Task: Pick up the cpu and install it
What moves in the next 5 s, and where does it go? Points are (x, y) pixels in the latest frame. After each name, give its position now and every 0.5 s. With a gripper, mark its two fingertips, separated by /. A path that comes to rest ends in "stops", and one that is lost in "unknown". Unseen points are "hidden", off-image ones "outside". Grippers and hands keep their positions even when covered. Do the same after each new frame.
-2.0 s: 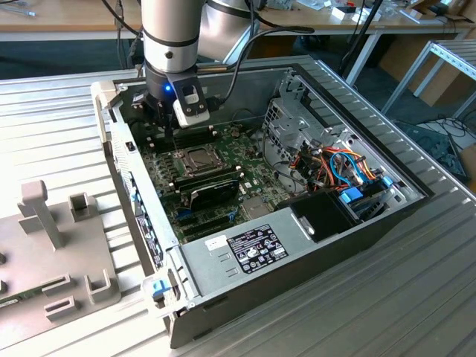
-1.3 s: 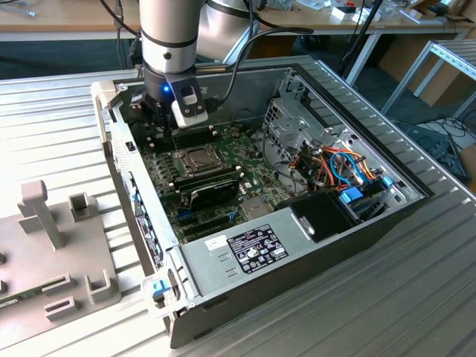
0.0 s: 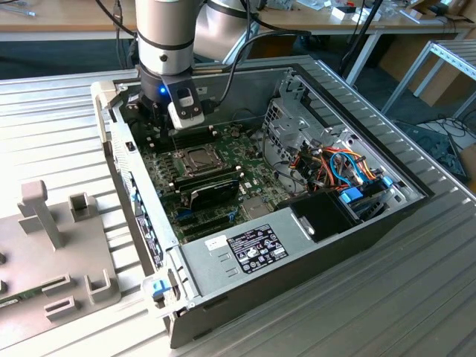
metal CPU socket lever: (173, 138) (173, 138) (173, 138) (173, 138) (177, 139) (180, 139) (184, 140) (188, 140) stops
gripper: (165, 136)/(165, 136) (165, 135)/(165, 135) (167, 135)/(167, 135) (167, 135)/(167, 135) (171, 134)/(171, 134) (180, 133)/(180, 133) (182, 132)/(181, 132) (184, 131)/(184, 131) (189, 131)/(189, 131) stops

